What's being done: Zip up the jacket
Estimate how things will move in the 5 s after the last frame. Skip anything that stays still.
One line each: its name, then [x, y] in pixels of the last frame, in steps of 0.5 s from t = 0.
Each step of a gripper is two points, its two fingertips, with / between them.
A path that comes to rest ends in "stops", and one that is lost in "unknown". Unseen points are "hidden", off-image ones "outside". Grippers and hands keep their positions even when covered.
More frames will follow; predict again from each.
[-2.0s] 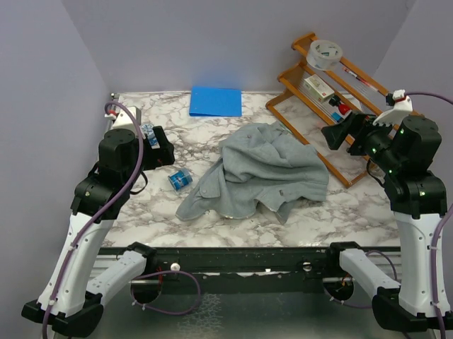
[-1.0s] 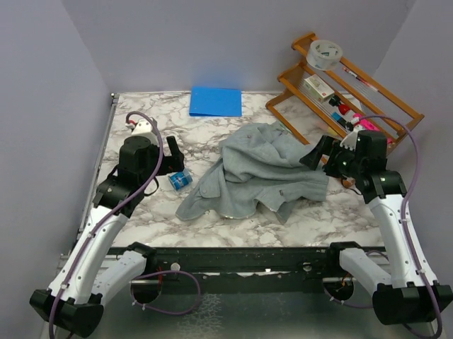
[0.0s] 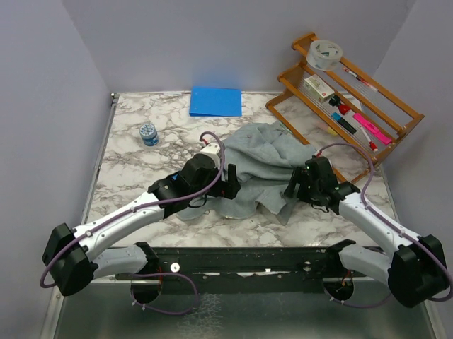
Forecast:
grey zip jacket: [258, 172] [257, 171] [261, 156] [279, 146] [291, 152] [261, 177] [252, 177] [253, 177] [253, 177] [253, 175] [250, 174]
robot's left gripper: [217, 180]/[239, 185] [215, 180]/[237, 184] [207, 161]/[231, 170] [196, 147]/[220, 161] [178, 143]/[204, 156] [168, 148]/[195, 156] [176, 162]/[202, 164] [192, 190]/[213, 186] [208, 215]/[227, 211] [211, 209]/[212, 209] [197, 198]/[197, 198]
robot's right gripper: [286, 192]/[305, 198] [294, 184]/[295, 184] [292, 142]/[293, 142] [293, 90]/[294, 90] [303, 98]/[303, 98] [259, 113]/[260, 113] [236, 101]/[253, 98] [256, 150]/[269, 146] [244, 178]/[255, 176] [247, 184]/[258, 182] [244, 190]/[257, 188]

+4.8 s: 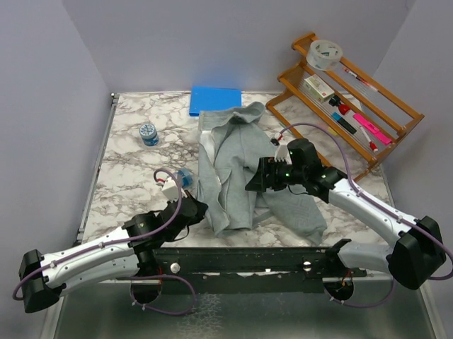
grey zip jacket: [252, 174] [249, 174] [248, 174] [250, 176] [255, 177] [256, 177] [256, 177] [257, 177] stops
robot's left gripper: [205, 205]/[205, 205] [196, 198]/[196, 198] [199, 197]/[199, 197] [209, 199]/[209, 199] [213, 203]/[213, 203] [212, 205]/[212, 205] [206, 207]/[206, 207] [207, 208]/[207, 208] [219, 217]/[219, 217] stops
robot's right gripper: [246, 188]/[259, 186] [234, 196]/[246, 195] [235, 194]/[235, 194] [275, 196]/[275, 196] [297, 188]/[297, 188] [291, 171]/[304, 171] [243, 195]/[260, 191] [251, 196]/[253, 195] [270, 194]/[271, 193] [242, 191]/[259, 186] [215, 196]/[229, 196]

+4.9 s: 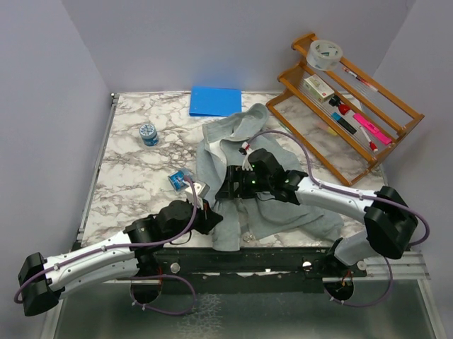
robot's left gripper: [222, 217]/[222, 217] [213, 212]/[223, 216] [206, 215]/[226, 217] [214, 216]/[215, 216] [224, 211]/[225, 211] [235, 184]/[235, 185] [222, 210]/[230, 212] [224, 203]/[235, 207] [219, 202]/[234, 204] [227, 200]/[239, 203] [234, 205]/[235, 205]
robot's right gripper: [216, 197]/[231, 196] [215, 195]/[215, 195] [208, 179]/[208, 179] [210, 176]/[211, 176] [233, 170]/[234, 170] [259, 153]/[259, 153] [255, 157]/[256, 157] [251, 159]/[251, 159] [248, 160]/[249, 160] [246, 161]/[247, 161] [247, 167]/[256, 167]

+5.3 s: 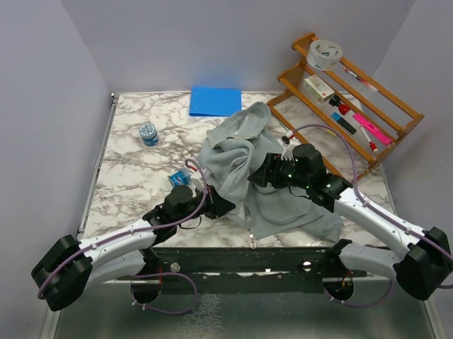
robot's left gripper: [234, 204]/[235, 204] [235, 202]/[236, 203] [236, 202]/[236, 202] [236, 202]/[236, 203] [236, 202]/[236, 202] [233, 200]/[238, 202] [218, 189]/[230, 192] [222, 198]/[234, 202] [230, 193]/[239, 197] [236, 195]/[236, 195] [235, 197]/[235, 197]
robot's right gripper: [249, 178]/[262, 178] [241, 190]/[247, 189] [237, 192]/[239, 191] [236, 198]/[238, 197] [236, 199]/[238, 198] [237, 198]/[237, 198] [236, 191]/[236, 191] [234, 186]/[234, 186] [234, 187]/[234, 187] [234, 188]/[234, 188] [237, 189]/[239, 188]

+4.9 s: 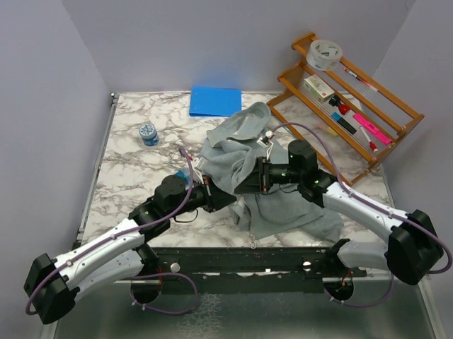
robot's left gripper: [236, 197]/[236, 197] [223, 195]/[223, 195] [208, 190]/[208, 190] [207, 192]/[207, 192] [207, 192]/[207, 192] [207, 193]/[207, 193] [207, 193]/[207, 193] [207, 193]/[207, 193] [215, 189]/[215, 189] [224, 190]/[224, 190] [228, 195]/[228, 195]
robot's right gripper: [235, 190]/[237, 189] [258, 191]/[270, 191] [253, 224]/[265, 221] [258, 236]/[275, 231] [253, 233]/[272, 228] [252, 233]/[270, 227] [256, 232]/[269, 228] [256, 228]/[256, 228] [250, 210]/[250, 210] [247, 202]/[247, 202] [240, 202]/[240, 202]

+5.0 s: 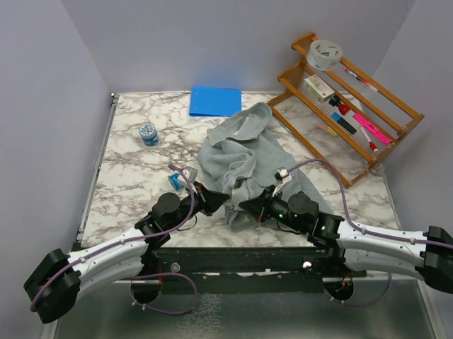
robot's left gripper: [228, 195]/[228, 195] [231, 197]/[231, 197] [232, 197]/[232, 197] [232, 197]/[232, 197] [229, 193]/[229, 193] [224, 186]/[224, 186] [226, 184]/[226, 184] [224, 180]/[224, 180] [226, 180]/[226, 180] stops
robot's right gripper: [241, 202]/[241, 202] [236, 202]/[236, 202] [232, 204]/[233, 203] [230, 205]/[231, 204] [233, 201]/[233, 201] [238, 190]/[238, 190] stops

